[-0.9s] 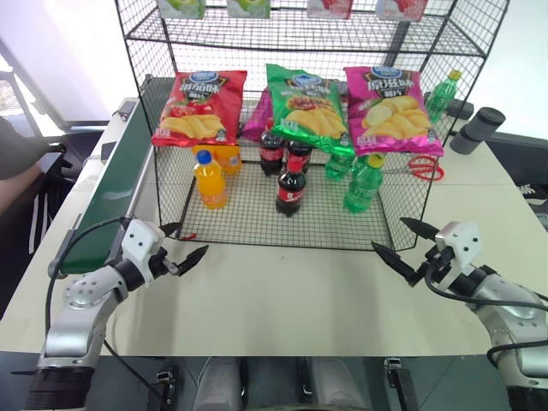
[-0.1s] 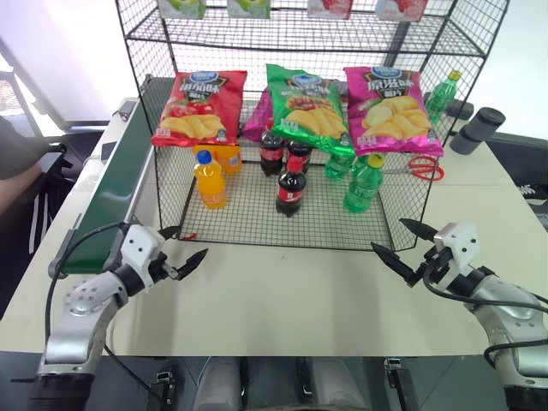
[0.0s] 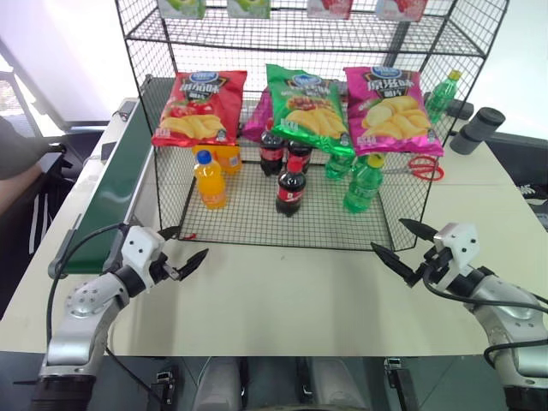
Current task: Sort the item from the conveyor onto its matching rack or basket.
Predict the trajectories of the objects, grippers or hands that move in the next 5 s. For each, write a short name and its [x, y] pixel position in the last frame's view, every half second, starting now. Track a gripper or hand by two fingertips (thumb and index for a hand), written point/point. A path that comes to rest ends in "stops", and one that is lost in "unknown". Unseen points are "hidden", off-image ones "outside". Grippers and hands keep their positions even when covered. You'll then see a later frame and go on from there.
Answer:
cola bottle with red cap: [290, 188] [290, 188] [290, 188] [287, 183] [125, 170] [65, 57] [101, 69] [137, 81] [136, 97] [127, 114] [114, 135]
left gripper: [181, 226]/[209, 248] [177, 225]/[206, 246] [175, 222]/[205, 243] [175, 222]/[205, 242] [173, 223]/[203, 243] [170, 219]/[202, 238] [149, 209]/[184, 224] [128, 199]/[166, 211] [86, 207]/[130, 209] [84, 210]/[127, 209] [77, 212]/[120, 208]
right gripper: [370, 242]/[398, 218] [365, 244]/[392, 220] [360, 242]/[387, 218] [356, 240]/[384, 215] [355, 241]/[380, 217] [349, 231]/[374, 207] [345, 230]/[371, 206] [342, 228]/[367, 204] [323, 233]/[346, 206] [293, 249]/[312, 217] [283, 251]/[303, 218]
human hand: outside [135, 182]/[142, 218] [224, 166]/[242, 180] [279, 157]/[295, 155] [79, 110]/[108, 116] [36, 26]/[60, 26] [23, 69]/[34, 74] [9, 111]/[8, 122] outside outside outside

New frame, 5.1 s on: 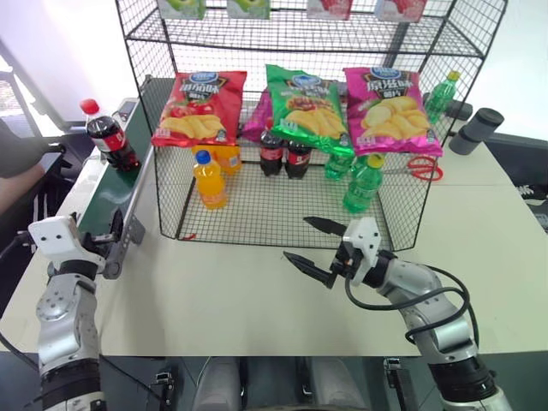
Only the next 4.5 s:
cola bottle with red cap: [111, 140] [98, 166] [84, 195] [68, 212] [152, 191] [261, 218] [280, 226] [284, 214] [289, 194] [286, 188]
left gripper: [74, 212]/[118, 208] [72, 212]/[112, 207] [70, 210]/[107, 207] [62, 210]/[98, 205] [144, 190]/[184, 206] [255, 216]/[274, 246] [274, 221]/[289, 257] [253, 216]/[274, 249] [219, 215]/[247, 236] [216, 214]/[246, 235]
right gripper: [283, 251]/[302, 218] [279, 252]/[298, 218] [276, 254]/[295, 219] [273, 255]/[292, 221] [271, 253]/[288, 218] [266, 246]/[285, 210] [267, 243]/[284, 212] [272, 229]/[290, 203] [279, 206]/[299, 188] [279, 202]/[300, 184]

